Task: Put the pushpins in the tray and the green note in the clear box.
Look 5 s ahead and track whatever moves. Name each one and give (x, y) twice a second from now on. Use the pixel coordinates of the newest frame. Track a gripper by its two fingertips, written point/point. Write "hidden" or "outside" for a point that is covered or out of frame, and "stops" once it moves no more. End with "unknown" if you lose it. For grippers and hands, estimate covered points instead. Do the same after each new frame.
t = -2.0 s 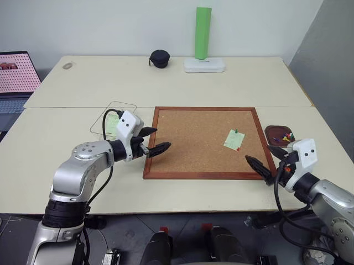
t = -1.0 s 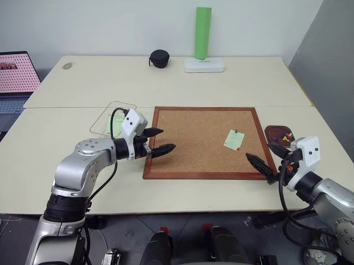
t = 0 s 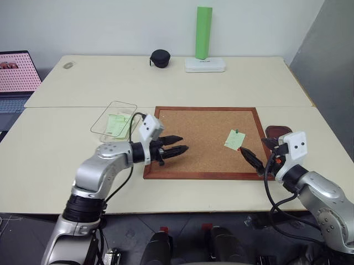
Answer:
left gripper: (183, 139)/(189, 147) (200, 146)/(200, 148) (203, 150)/(203, 152) (203, 150)/(203, 151) (202, 148)/(202, 150) stops
right gripper: (240, 147)/(261, 139) (237, 136)/(258, 130) (225, 131)/(244, 126) (230, 130)/(241, 127) (235, 129)/(237, 129) (228, 121)/(230, 120) (259, 119)/(261, 119) (273, 127)/(275, 127) (274, 131)/(285, 128) (258, 133)/(276, 127) (236, 142)/(252, 134)

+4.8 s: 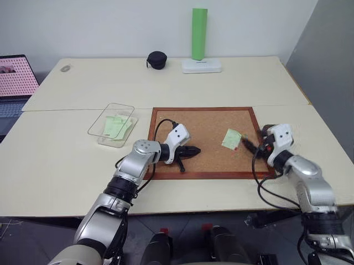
red pushpin: (236, 148) (236, 148) hidden hidden hidden hidden hidden hidden (276, 134) stops
right gripper: (241, 138)/(259, 130) (229, 147)/(242, 140) (228, 148)/(233, 145) (231, 144)/(232, 142) (244, 135)/(245, 134) (264, 131)/(266, 130) (269, 134)/(277, 129) (254, 129)/(273, 120) (215, 144)/(228, 134) (216, 143)/(224, 137) (217, 142)/(220, 140)

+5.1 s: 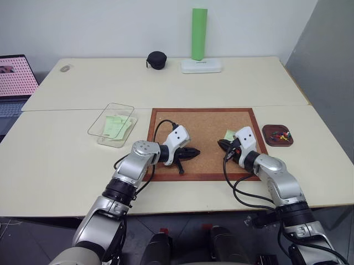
green note: (231, 140) (235, 137) (238, 134) (238, 131) (231, 129) (223, 128) (225, 129) (204, 129) (222, 140) (228, 143) (227, 144)
left gripper: (200, 151)/(200, 152) (201, 143)/(205, 145) (203, 135)/(210, 138) (205, 128)/(216, 132) (213, 126)/(220, 129) (221, 125)/(225, 127) (222, 127)/(223, 129) (202, 124)/(204, 125) (223, 135)/(224, 137) (229, 138)/(230, 140) (228, 139)/(229, 141)
right gripper: (217, 142)/(220, 140) (221, 143)/(222, 141) (224, 144)/(225, 142) (226, 145)/(226, 142) (217, 144)/(217, 141) (207, 143)/(207, 140) (205, 144)/(205, 139) (207, 137)/(208, 134) (262, 137)/(267, 130) (277, 132)/(286, 128) (274, 125)/(291, 123)

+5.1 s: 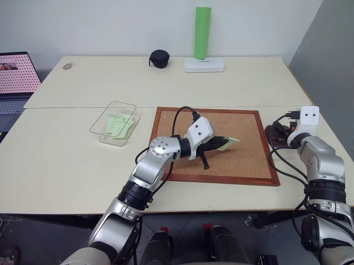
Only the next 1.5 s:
green note: (226, 144) (208, 130) (189, 115) (156, 98)
left gripper: (227, 139)/(228, 141) (209, 125)/(210, 127) (190, 111)/(191, 113) (155, 96)/(157, 97)
right gripper: (273, 123)/(291, 121) (259, 124)/(278, 117) (245, 125)/(265, 112) (220, 136)/(238, 115)

